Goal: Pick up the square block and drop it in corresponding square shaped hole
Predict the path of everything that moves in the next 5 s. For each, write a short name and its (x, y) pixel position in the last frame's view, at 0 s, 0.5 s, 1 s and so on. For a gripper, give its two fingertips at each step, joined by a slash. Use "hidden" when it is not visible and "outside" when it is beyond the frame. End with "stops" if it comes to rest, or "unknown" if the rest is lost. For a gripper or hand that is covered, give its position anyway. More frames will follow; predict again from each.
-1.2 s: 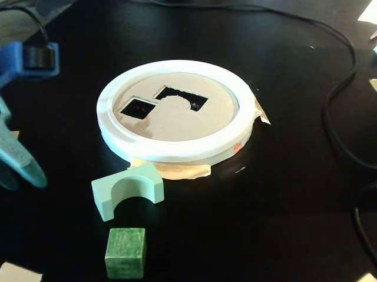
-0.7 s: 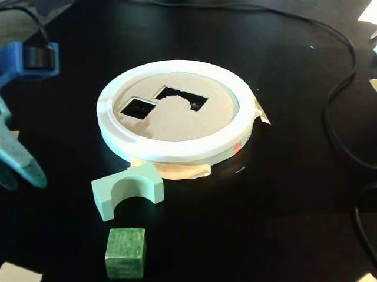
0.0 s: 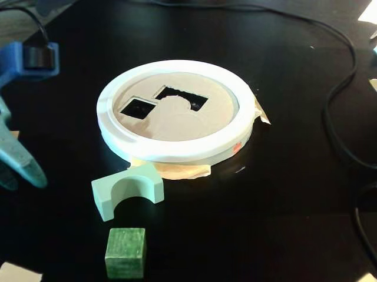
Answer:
green cube block: (126, 253) (126, 253) (126, 253) (126, 253) (126, 253) (126, 253) (126, 253) (126, 253) (120, 252) (111, 248) (99, 206)
gripper: (18, 198)/(48, 202) (18, 198)/(48, 203) (30, 196)/(58, 197) (50, 159)/(69, 141) (80, 104)/(104, 68) (115, 171)/(174, 154) (93, 226)/(155, 231) (88, 240)/(149, 247) (97, 252)/(143, 258) (97, 252)/(121, 255) (91, 220)/(116, 221)

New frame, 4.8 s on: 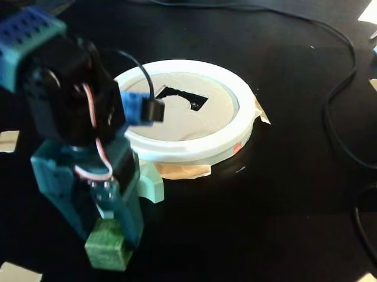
green cube block: (110, 244) (82, 147) (113, 90) (134, 79) (137, 94) (136, 104) (138, 107) stops
gripper: (100, 248)/(124, 251) (75, 152)/(99, 154) (105, 64)/(126, 63) (134, 85)/(153, 84) (124, 99)/(143, 100) (123, 101)/(163, 104) (109, 88)/(157, 93) (102, 83)/(158, 83) (9, 140)/(47, 143) (31, 199)/(58, 193) (36, 213)/(60, 206)

